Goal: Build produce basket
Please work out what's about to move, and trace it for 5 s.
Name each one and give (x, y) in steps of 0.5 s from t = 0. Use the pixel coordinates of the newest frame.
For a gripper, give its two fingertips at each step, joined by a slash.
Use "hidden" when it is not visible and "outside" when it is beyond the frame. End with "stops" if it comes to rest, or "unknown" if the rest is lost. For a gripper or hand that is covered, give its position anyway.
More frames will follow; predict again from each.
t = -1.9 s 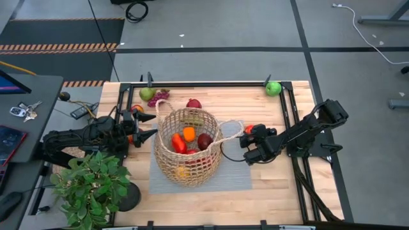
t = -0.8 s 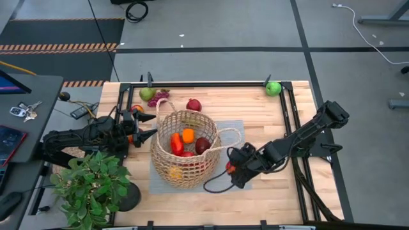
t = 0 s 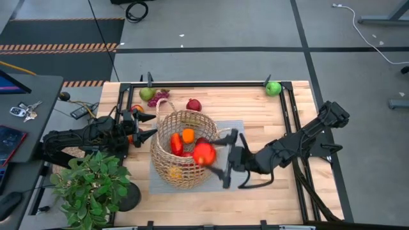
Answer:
red pomegranate: (204, 154) (204, 130) (203, 125) (197, 122) (192, 121) (189, 109) (185, 109) (187, 118) (187, 135) (187, 141) (193, 144)
robot's right gripper: (201, 165)/(205, 144) (199, 141)/(206, 122) (201, 133)/(201, 120) (196, 132)/(195, 118) (194, 132)/(187, 114) (191, 115)/(184, 101) (186, 112)/(180, 101) (186, 123)/(182, 110) (184, 143)/(182, 129) (185, 150)/(182, 136) (189, 137)/(188, 121)

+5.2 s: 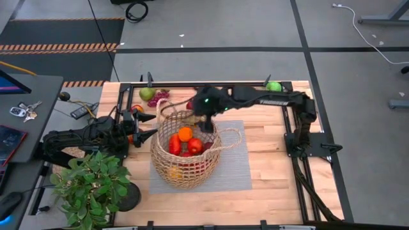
green apple: (273, 89) (273, 89) (273, 89) (273, 89) (272, 90) (266, 93) (263, 92) (261, 91) (258, 92) (254, 93) (247, 96)
robot's right gripper: (194, 124)/(194, 107) (225, 84)/(236, 73) (254, 82)/(267, 78) (262, 89)/(274, 83) (264, 90)/(276, 83) (247, 103)/(259, 96) (256, 88)/(269, 81) (253, 90)/(267, 87) (250, 93)/(264, 89) (247, 93)/(259, 89) (240, 97)/(250, 94)

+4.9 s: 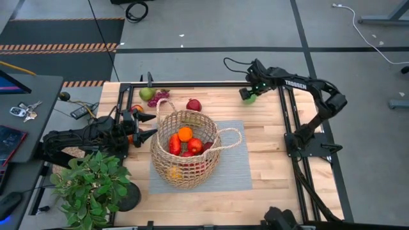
green apple: (249, 96) (238, 93) (233, 95) (226, 94) (226, 97) (210, 109) (193, 120) (180, 130) (182, 133) (188, 139) (193, 147)
robot's right gripper: (242, 97)/(253, 93) (233, 94)/(242, 89) (231, 97)/(237, 89) (228, 98)/(228, 87) (230, 105)/(228, 89) (208, 121)/(210, 101) (189, 133)/(190, 115) (180, 139)/(179, 122) (183, 143)/(181, 126) (187, 141)/(187, 127) (193, 152)/(192, 139)

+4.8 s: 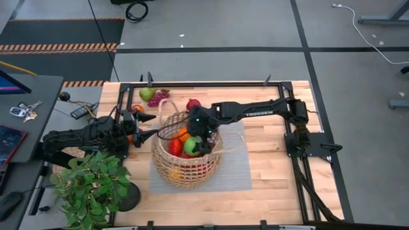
robot's left gripper: (156, 116)/(158, 130) (156, 116)/(158, 130) (156, 116)/(158, 130) (156, 116)/(158, 130) (156, 116)/(158, 130) (156, 116)/(158, 130) (156, 117)/(158, 130) (156, 117)/(158, 130) (156, 117)/(158, 130) (158, 124)/(158, 136) (159, 129)/(156, 141)
robot's right gripper: (192, 152)/(191, 139) (191, 149)/(190, 133) (200, 128)/(201, 112) (221, 116)/(225, 102) (236, 120)/(238, 107) (247, 128)/(247, 115) (252, 129)/(254, 117) stops

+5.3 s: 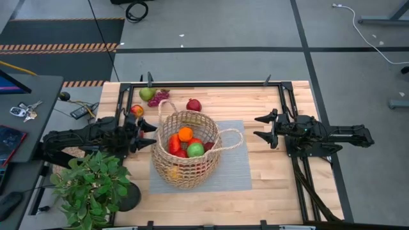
large red-yellow apple: (135, 136) (135, 136) (135, 136) (135, 136) (135, 136) (135, 136) (135, 136) (135, 135) (135, 132) (154, 104) (173, 83)
robot's left gripper: (159, 130)/(157, 141) (149, 120)/(145, 134) (140, 104)/(149, 113) (131, 104)/(145, 110) (127, 122)/(140, 128) (128, 127)/(141, 135) (131, 131)/(143, 138) (132, 132)/(142, 139) (133, 128)/(141, 135) (147, 100)/(155, 109) (173, 71)/(181, 82)

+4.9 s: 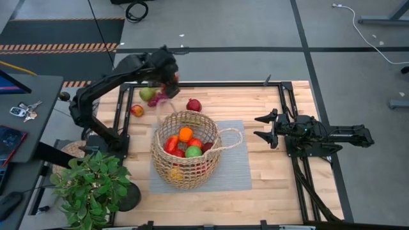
large red-yellow apple: (170, 81) (187, 88) (193, 110) (193, 121) (193, 120) (193, 119) (198, 115) (202, 110) (202, 96) (198, 92) (196, 93)
robot's left gripper: (167, 75)/(175, 86) (191, 72)/(197, 86) (194, 99)/(196, 115) (192, 119)/(194, 134) (192, 120)/(187, 135) (200, 115)/(188, 121) (202, 118)/(189, 120) (207, 106)/(199, 119) (200, 83)/(205, 103) (192, 80)/(200, 92) (191, 86)/(200, 91)

